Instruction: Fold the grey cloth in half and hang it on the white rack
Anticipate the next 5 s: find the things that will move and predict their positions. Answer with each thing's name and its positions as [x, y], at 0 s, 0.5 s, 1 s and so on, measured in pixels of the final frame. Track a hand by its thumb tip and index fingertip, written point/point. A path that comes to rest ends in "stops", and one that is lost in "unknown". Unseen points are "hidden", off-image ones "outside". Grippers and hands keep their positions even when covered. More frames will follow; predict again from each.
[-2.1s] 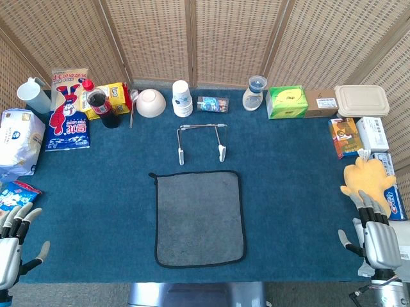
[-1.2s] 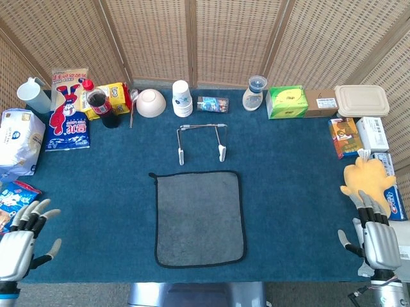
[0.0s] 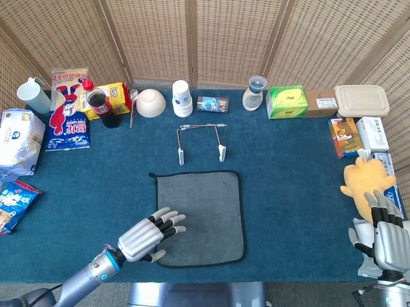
left robot hand: [165, 252]/[185, 229] [179, 261]/[201, 240] [190, 268]/[213, 249] [195, 268]/[219, 250] [199, 267]/[222, 248] [201, 262]/[222, 245] [202, 259]/[220, 242] [200, 257]/[211, 246] [200, 255]/[207, 247] [199, 251]/[203, 246] [197, 246]/[198, 243]
right robot hand: [350, 229]/[366, 193] [356, 230]/[372, 194] [361, 232]/[379, 196] [365, 233]/[383, 197] [368, 234]/[386, 198] [370, 235]/[388, 199] [371, 237]/[389, 200] [372, 238]/[391, 202] [373, 239]/[392, 204] [374, 239]/[393, 204] [375, 240]/[396, 205]

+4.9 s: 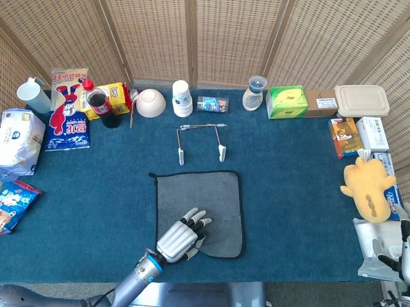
grey and blue cloth: [200, 215] [200, 212] [199, 205] [199, 200] stops
left robot hand: [197, 249]/[199, 246] [197, 235]/[197, 232] [195, 214]/[197, 210] [196, 197]/[197, 193] [199, 194]/[201, 190] [201, 189]/[203, 184] [199, 190]/[210, 172] [201, 196]/[214, 175] [189, 206]/[203, 185] [175, 206]/[187, 185] [168, 197]/[178, 176]

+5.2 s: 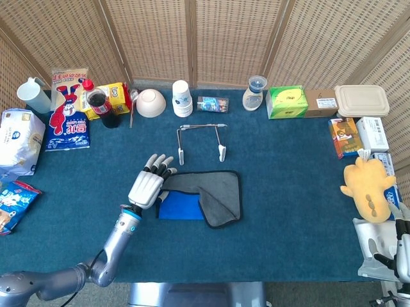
left robot hand: [168, 192]/[176, 171] [162, 190]/[170, 171] [166, 190]/[172, 176] [168, 190]/[170, 181] [169, 189]/[168, 186] [168, 185]/[167, 182] stops

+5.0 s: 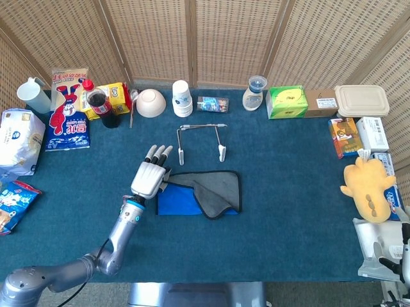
left robot hand: [167, 183]/[165, 180] [165, 183]/[163, 180] [164, 184]/[162, 180] [162, 187]/[161, 184] [162, 187]/[160, 183] [166, 186]/[165, 162] [165, 185]/[168, 153] [163, 185]/[169, 154] [156, 193]/[162, 161] [119, 205]/[122, 171] [81, 214]/[77, 177]
right robot hand: [375, 242]/[397, 208] [375, 242]/[395, 207] [374, 242]/[394, 207] [373, 242]/[393, 207] [372, 242]/[392, 207] [369, 240]/[388, 205] [369, 241]/[388, 206] [371, 242]/[390, 207] [363, 238]/[381, 202] [333, 228]/[340, 191] [283, 224]/[276, 189]

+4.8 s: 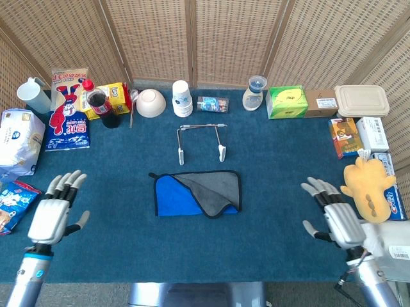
left robot hand: [88, 212]/[86, 175] [70, 218]/[63, 180] [72, 216]/[65, 178] [72, 216]/[64, 177] [71, 216]/[62, 178] [68, 217]/[59, 179] stops
right robot hand: [304, 221]/[302, 185] [252, 227]/[238, 196] [237, 225]/[222, 196] [229, 220]/[212, 193] [222, 217]/[205, 190] [222, 212]/[205, 181] [224, 200]/[210, 167] [228, 192]/[216, 159] [229, 193]/[218, 159] [232, 189]/[224, 156] [234, 186]/[230, 152]

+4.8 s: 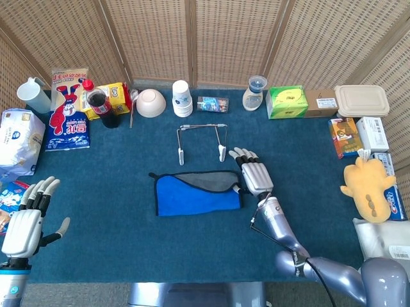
left robot hand: [68, 218]/[59, 180] [68, 218]/[59, 180] [68, 217]/[59, 180] [68, 218]/[58, 180] [65, 217]/[57, 179] [65, 218]/[59, 181] [67, 219]/[66, 186] [65, 217]/[67, 188] [90, 206]/[100, 181] [117, 199]/[135, 177] [138, 199]/[160, 179]
right robot hand: [234, 186]/[229, 152] [233, 185]/[231, 152] [233, 183]/[233, 150] [235, 180]/[237, 148] [240, 178]/[243, 146] [254, 180]/[256, 146] [286, 197]/[286, 162] [316, 213]/[320, 176] [320, 215]/[325, 179] [325, 218]/[332, 181] [330, 220]/[338, 183]

